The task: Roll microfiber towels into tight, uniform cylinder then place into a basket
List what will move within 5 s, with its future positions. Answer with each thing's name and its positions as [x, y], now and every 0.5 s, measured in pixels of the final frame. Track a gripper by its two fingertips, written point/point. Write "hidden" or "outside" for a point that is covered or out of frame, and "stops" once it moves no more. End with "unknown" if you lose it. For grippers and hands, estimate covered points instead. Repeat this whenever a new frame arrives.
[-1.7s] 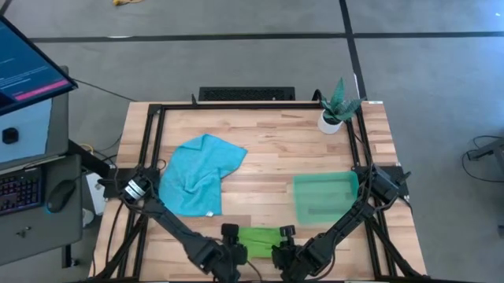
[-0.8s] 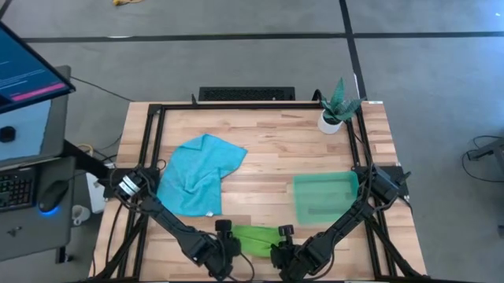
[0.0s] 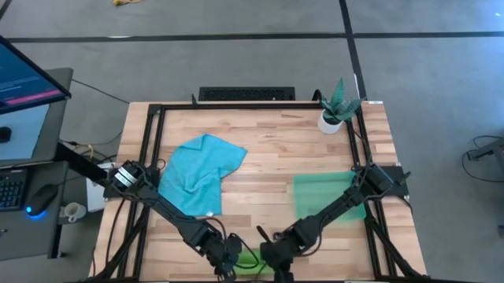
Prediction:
green microfiber towel: [251, 260] [248, 255] [245, 252] [243, 250] [243, 250] [244, 250] [244, 249] [246, 249] [248, 248] [248, 250] [244, 252]
robot's left gripper: [225, 272]/[225, 273] [223, 270]/[223, 271] [223, 270]/[223, 271] [218, 263]/[220, 268] [213, 266]/[213, 272] [229, 273]/[228, 281] [232, 264]/[231, 270] [234, 253]/[234, 259] [232, 243]/[232, 250] [234, 241]/[233, 247] [227, 255]/[226, 262]
robot's right gripper: [278, 274]/[278, 273] [272, 263]/[272, 263] [267, 251]/[267, 250] [265, 248]/[266, 247] [268, 249]/[268, 248] [267, 250]/[268, 249] [267, 253]/[268, 252] [268, 252]/[269, 251] [271, 257]/[271, 256] [271, 258]/[272, 258] [266, 250]/[266, 249]

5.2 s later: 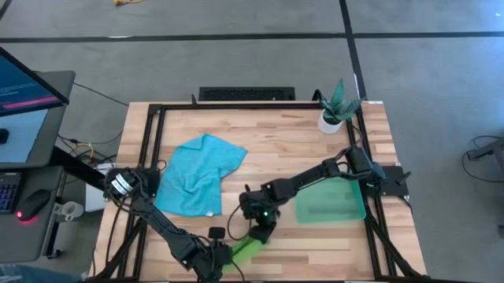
green microfiber towel: [243, 252] [242, 252] [240, 251] [239, 251] [241, 249] [241, 246] [240, 242] [241, 240] stops
robot's left gripper: [227, 255]/[226, 261] [228, 254]/[227, 260] [226, 255]/[225, 262] [222, 257]/[221, 264] [231, 272]/[229, 279] [231, 259]/[230, 265] [225, 244]/[225, 250] [219, 236]/[220, 242] stops
robot's right gripper: [263, 243]/[263, 243] [262, 237]/[263, 237] [262, 235]/[262, 235] [261, 235]/[262, 235] [261, 236]/[262, 235] [261, 236]/[262, 236] [262, 237]/[262, 237] [263, 239]/[264, 239] [261, 239]/[263, 236] [257, 235]/[259, 230] [262, 231]/[262, 224]

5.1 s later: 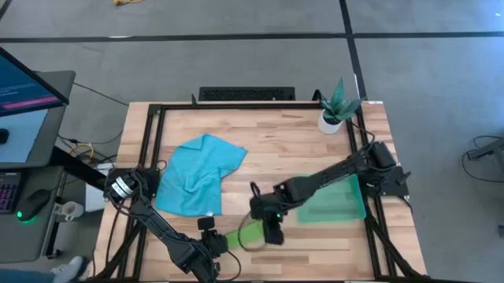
robot's left gripper: [219, 238]/[220, 244] [220, 238]/[221, 244] [220, 238]/[221, 244] [220, 238]/[221, 244] [220, 238]/[221, 244] [220, 238]/[221, 244] [220, 237]/[221, 244] [220, 234]/[223, 245] [229, 237]/[231, 249] [236, 231]/[239, 242] [230, 229]/[235, 239]
robot's right gripper: [265, 237]/[264, 229] [253, 255]/[251, 246] [246, 239]/[246, 235] [250, 236]/[250, 234] [250, 239]/[250, 238] stops

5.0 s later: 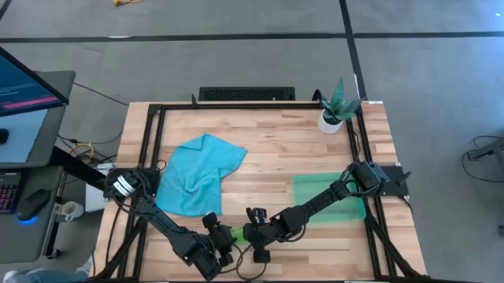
robot's left gripper: [230, 229]/[235, 239] [226, 231]/[230, 241] [226, 231]/[229, 241] [216, 233]/[219, 244] [208, 233]/[212, 243] [210, 233]/[214, 243] [223, 235]/[228, 246] [223, 236]/[228, 246] [224, 240]/[227, 247] stops
robot's right gripper: [250, 240]/[250, 239] [250, 239]/[250, 238] [249, 239]/[249, 238] [249, 238]/[249, 238] [249, 238]/[249, 238] [249, 238]/[249, 238] [249, 238]/[249, 238] [249, 239]/[249, 238] [248, 239]/[248, 236] [251, 236]/[252, 231] [261, 242]/[261, 236]

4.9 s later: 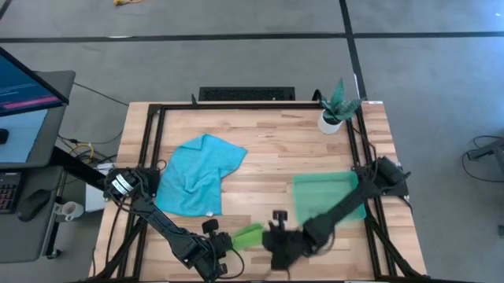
green microfiber towel: [244, 237] [244, 237] [244, 238] [245, 240] [246, 242] [249, 244] [267, 235] [287, 217] [304, 203] [316, 186] [320, 182]
robot's left gripper: [225, 243]/[226, 245] [225, 244]/[226, 245] [226, 244]/[226, 245] [225, 243]/[226, 245] [227, 243]/[227, 245] [236, 246]/[236, 248] [257, 236]/[257, 238] [280, 217]/[280, 219] [294, 198]/[295, 199] [308, 188]/[308, 189] [312, 183]/[312, 185]
robot's right gripper: [262, 238]/[262, 233] [256, 238]/[256, 231] [252, 241]/[251, 227] [253, 241]/[253, 228] [259, 244]/[258, 241] [268, 245]/[268, 244] [287, 238]/[286, 237] [308, 220]/[308, 219] [320, 207]/[320, 206] [332, 195]/[332, 194] [340, 186]/[340, 184]

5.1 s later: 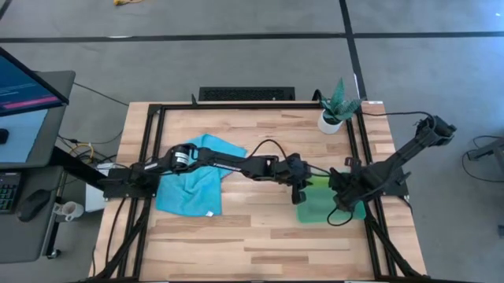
robot's left gripper: [311, 182]/[312, 184] [308, 185]/[309, 186] [307, 185]/[307, 187] [305, 182]/[307, 190] [295, 188]/[295, 196] [276, 212]/[276, 218] [276, 211]/[276, 216] [276, 212]/[276, 218] [276, 213]/[275, 218] [275, 213]/[275, 218] [267, 212]/[266, 218]
robot's right gripper: [339, 185]/[340, 183] [336, 185]/[336, 184] [336, 185]/[337, 184] [339, 186]/[340, 185] [337, 188]/[337, 187] [337, 192]/[338, 190] [338, 198]/[342, 189] [339, 195]/[343, 186] [338, 186]/[341, 181] [337, 184]/[340, 181] [334, 183]/[340, 175]

